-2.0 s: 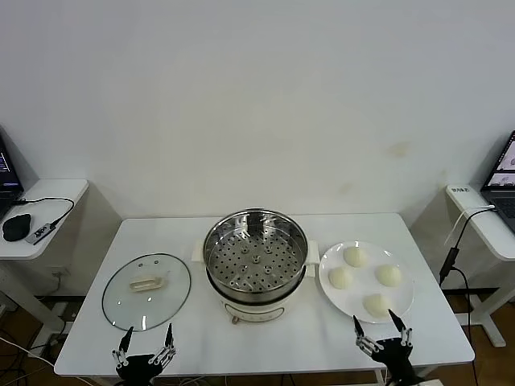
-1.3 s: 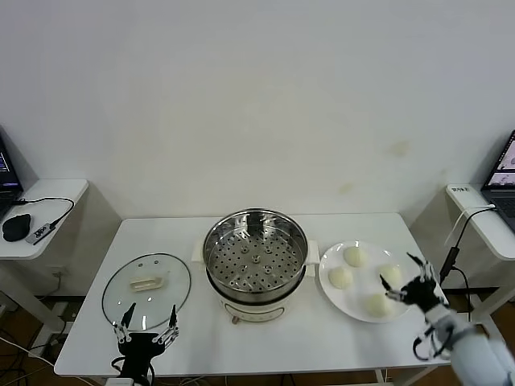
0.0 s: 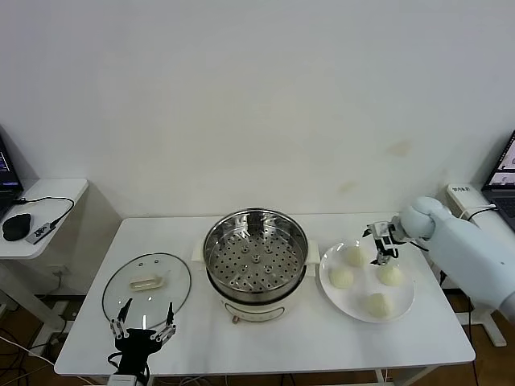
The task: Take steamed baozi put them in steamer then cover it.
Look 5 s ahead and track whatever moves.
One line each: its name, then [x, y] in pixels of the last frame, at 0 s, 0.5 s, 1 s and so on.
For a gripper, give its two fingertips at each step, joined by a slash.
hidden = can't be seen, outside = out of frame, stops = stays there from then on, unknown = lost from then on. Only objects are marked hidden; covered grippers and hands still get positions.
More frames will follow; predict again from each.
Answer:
white steamed baozi: [355, 257] [355, 257] [355, 256] [357, 251] [353, 236] [321, 199] [271, 206] [253, 223] [249, 232] stops
robot's left gripper: [133, 298]/[172, 301] [134, 299]/[173, 303] [134, 299]/[174, 303] [135, 298]/[175, 303] [139, 295]/[177, 300] [133, 299]/[172, 300] [128, 307]/[166, 303] [126, 311]/[165, 306] [127, 311]/[165, 306] [129, 309]/[168, 305] [133, 303]/[171, 300]
robot's right gripper: [364, 239]/[370, 264] [360, 246]/[366, 269] [358, 248]/[363, 266] [360, 249]/[364, 264] [360, 222]/[364, 239] [317, 182]/[322, 201] [262, 200]/[272, 217] [248, 218]/[262, 231] [244, 226]/[260, 236] [243, 219]/[267, 235] [271, 203]/[291, 228]

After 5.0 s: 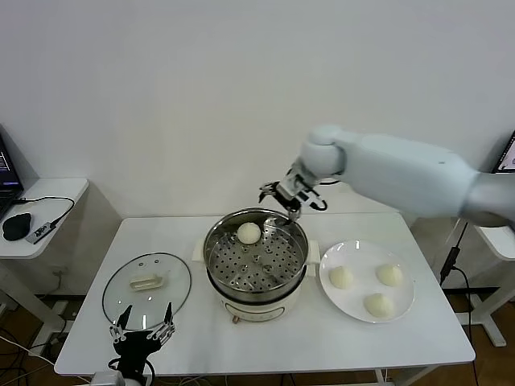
white steamed baozi: [340, 277] [340, 277] [340, 277] [340, 277] [340, 277] [344, 267] [339, 254] [295, 240] [250, 227] [238, 233] [234, 243]
robot's left gripper: [133, 303]/[171, 300] [138, 300]/[176, 299] [136, 301]/[173, 301] [133, 303]/[171, 303] [133, 304]/[171, 304] [133, 303]/[171, 303] [136, 299]/[174, 299] [134, 296]/[172, 296] [125, 296]/[164, 295] stops
robot's right gripper: [271, 203]/[291, 228] [342, 219]/[354, 249] [359, 244]/[368, 272] [348, 261]/[356, 288] [342, 267]/[348, 289] [341, 267]/[346, 285] [351, 233]/[355, 253] [309, 195]/[312, 217] [248, 214]/[250, 235] [228, 237]/[229, 258] [231, 245]/[232, 266]

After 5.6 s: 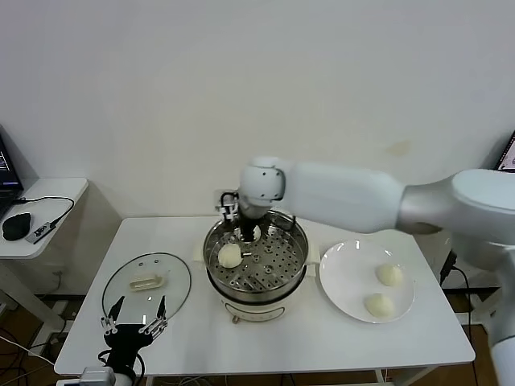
white steamed baozi: [378, 305] [378, 305] [378, 305] [378, 305] [378, 304] [378, 304] [380, 296] [372, 257] [332, 237] [276, 243] [253, 255]
robot's left gripper: [126, 295]/[165, 294] [130, 296]/[169, 297] [125, 299]/[163, 299] [124, 305]/[163, 305] [122, 306]/[161, 305] [123, 305]/[161, 304] [122, 303]/[161, 303] [123, 300]/[162, 300] [118, 300]/[158, 300] [107, 301]/[148, 300] [103, 302]/[145, 299]
robot's right gripper: [244, 227]/[247, 256] [307, 219]/[317, 250] [370, 247]/[381, 278] [385, 279]/[397, 310] [384, 289]/[394, 319] [377, 294]/[385, 319] [379, 291]/[384, 311] [375, 246]/[378, 266] [320, 202]/[326, 222] [259, 226]/[271, 244] [239, 259]/[258, 271]

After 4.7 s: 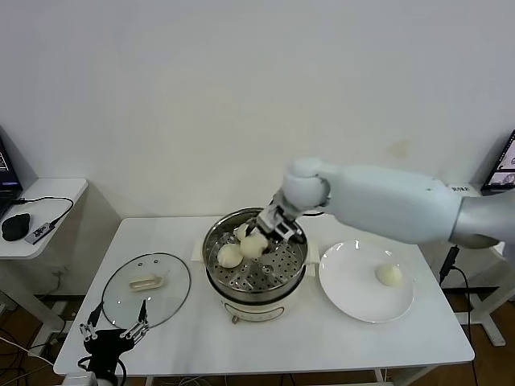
white steamed baozi: [253, 245] [253, 262] [252, 276] stops
white steamed baozi: [389, 275] [389, 275] [389, 275] [389, 275] [389, 275] [389, 275] [389, 275] [389, 274] [388, 274] [392, 268] [385, 247]
robot's right gripper: [246, 241]/[261, 258] [241, 264]/[262, 274] [240, 270]/[268, 280] [247, 249]/[277, 263] [308, 215]/[328, 240] [374, 234]/[386, 262] [393, 255]/[403, 283] [389, 259]/[397, 286] [387, 262]/[394, 285] [388, 265]/[393, 283] [391, 239]/[396, 259]

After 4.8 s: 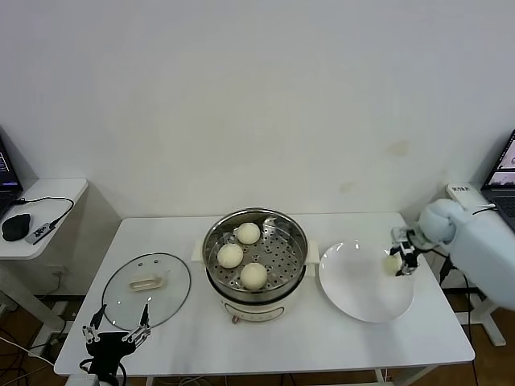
white steamed baozi: [394, 264] [372, 222] [314, 226] [279, 233] [277, 242] [276, 249] stops
robot's left gripper: [107, 303]/[148, 302] [111, 299]/[152, 299] [109, 299]/[149, 298] [106, 297]/[147, 296] [107, 297]/[148, 296] [108, 296]/[149, 295] [109, 296]/[149, 294] [106, 298]/[146, 299] [112, 288]/[141, 303] [134, 278]/[146, 298] [132, 262]/[139, 282]
robot's right gripper: [392, 254]/[397, 274] [367, 211]/[371, 232] [302, 207]/[304, 230] [279, 230]/[280, 252] [279, 240]/[280, 261] [280, 222]/[279, 251] [286, 200]/[275, 229] [323, 183]/[296, 204] [402, 220]/[367, 227] [437, 254]/[399, 255] [439, 268]/[400, 268]

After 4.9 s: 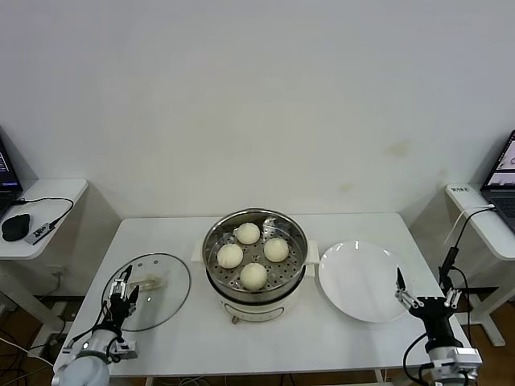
glass lid with cream handle: [146, 292] [146, 292] [146, 292] [143, 291] [135, 282] [124, 261] [154, 245] [192, 245] [231, 245] [244, 247] [251, 249]
robot's left gripper: [132, 264]/[140, 284] [135, 256]/[142, 276] [136, 253]/[143, 273] [138, 261]/[141, 269] [130, 254]/[131, 256] [116, 229]/[118, 231] [148, 211]/[149, 213] [187, 216]/[188, 219] [227, 209]/[228, 212] [251, 213]/[252, 216] [254, 217]/[254, 219]
robot's right gripper: [439, 267]/[400, 266] [437, 272]/[399, 272] [437, 275]/[398, 275] [434, 275]/[395, 275] [429, 271]/[390, 274] [424, 271]/[386, 275] [414, 272]/[377, 277] [400, 274]/[364, 280] [391, 277]/[357, 283] [389, 280]/[355, 287] [387, 281]/[354, 288]

